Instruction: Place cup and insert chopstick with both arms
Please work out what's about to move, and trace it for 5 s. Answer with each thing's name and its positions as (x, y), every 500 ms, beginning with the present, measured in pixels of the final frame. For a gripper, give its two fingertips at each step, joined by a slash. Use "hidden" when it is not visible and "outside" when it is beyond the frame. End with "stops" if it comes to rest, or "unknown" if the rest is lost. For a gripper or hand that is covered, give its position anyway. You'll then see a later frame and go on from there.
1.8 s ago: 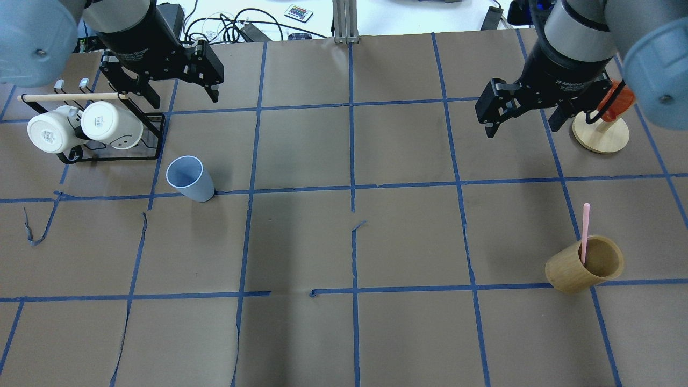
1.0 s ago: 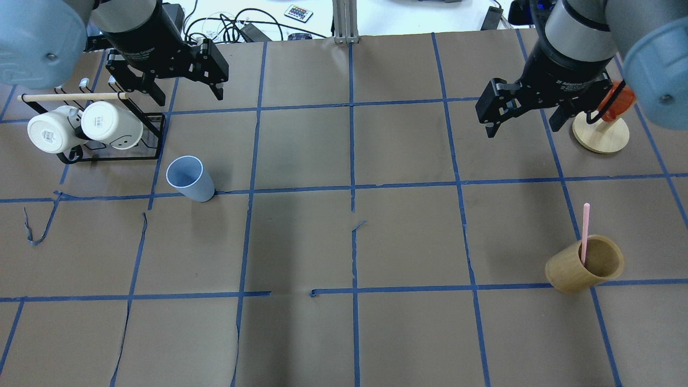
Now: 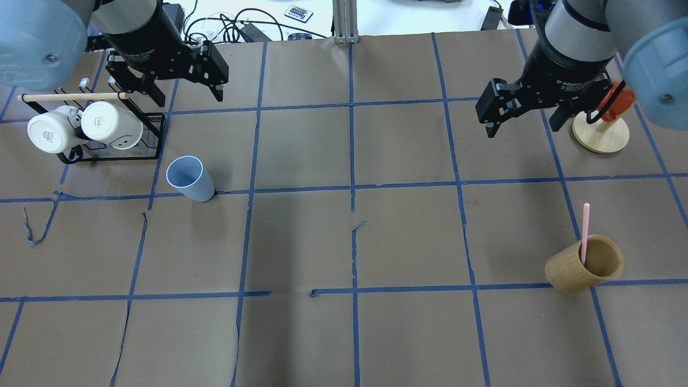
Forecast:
light blue cup: (190, 178) (190, 178) (190, 178) (190, 178) (190, 178) (190, 178) (190, 180) (211, 171) (275, 163) (340, 162) (356, 165)
robot's left gripper: (166, 103)/(219, 97) (166, 103)/(219, 97) (159, 106)/(211, 104) (132, 138)/(177, 136) (148, 164)/(188, 164) (150, 176)/(186, 175) (170, 184)/(181, 183) (189, 176)/(191, 176) (257, 169)/(259, 169) (333, 167)/(336, 166) (350, 178)/(352, 177)
robot's right gripper: (491, 132)/(549, 127) (491, 132)/(549, 127) (491, 132)/(549, 127) (490, 132)/(549, 128) (490, 132)/(548, 128) (492, 130)/(550, 126) (516, 124)/(575, 122) (533, 126)/(591, 122) (550, 156)/(608, 154) (548, 190)/(604, 189) (553, 209)/(607, 208)

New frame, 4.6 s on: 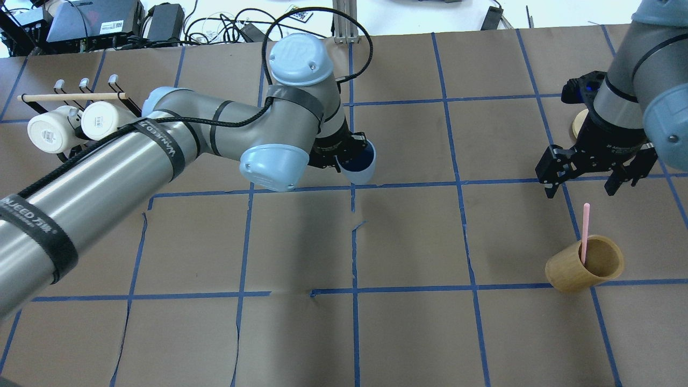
light blue cup: (357, 161) (356, 167) (355, 173) (352, 177) stops
pink chopstick: (585, 243) (585, 243) (585, 243) (585, 243) (585, 243) (585, 243) (583, 243) (574, 248) (585, 243) (597, 236) (607, 226)
bamboo holder cup: (584, 263) (584, 263) (584, 263) (584, 263) (584, 263) (584, 263) (584, 263) (563, 273) (564, 271) (574, 276) (584, 282)
robot's left gripper: (346, 171)/(348, 170) (346, 178)/(348, 178) (337, 183)/(339, 182) (337, 180)/(340, 180) (323, 152)/(357, 145) (250, 89)/(296, 85) (195, 68)/(246, 65) (173, 69)/(228, 65) stops
robot's right gripper: (551, 197)/(607, 196) (554, 211)/(606, 211) (559, 218)/(599, 219) (567, 218)/(600, 220) (569, 220)/(595, 221) (572, 220)/(591, 221) (575, 220)/(587, 221) (580, 219)/(586, 220) (594, 207)/(601, 207) (611, 200)/(617, 200) (614, 192)/(621, 192)

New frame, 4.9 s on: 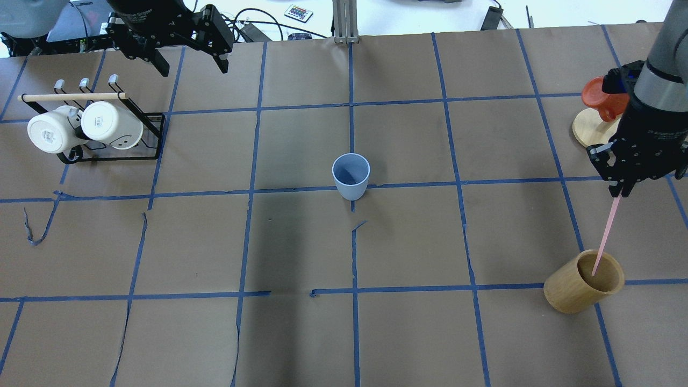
pink chopstick: (607, 230) (605, 203) (602, 176) (578, 135) (458, 88) (381, 83) (365, 105) (356, 125) (359, 139) (362, 153) (370, 166)
robot's right gripper: (614, 194)/(621, 194) (625, 176)/(632, 176) (630, 134)/(638, 135) (604, 90)/(611, 91) (471, 53)/(478, 53) (366, 66)/(372, 67) (356, 90)/(361, 91) (358, 100)/(364, 101) (358, 108)/(364, 109) (357, 108)/(367, 110) (347, 88)/(393, 95)

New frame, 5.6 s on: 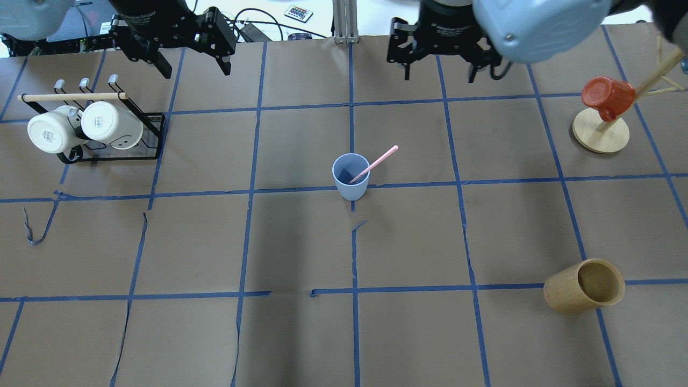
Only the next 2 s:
robot's right gripper: (420, 75)/(477, 78) (494, 91)/(556, 96) (503, 109)/(564, 109) (507, 128)/(568, 124) (507, 129)/(569, 124)

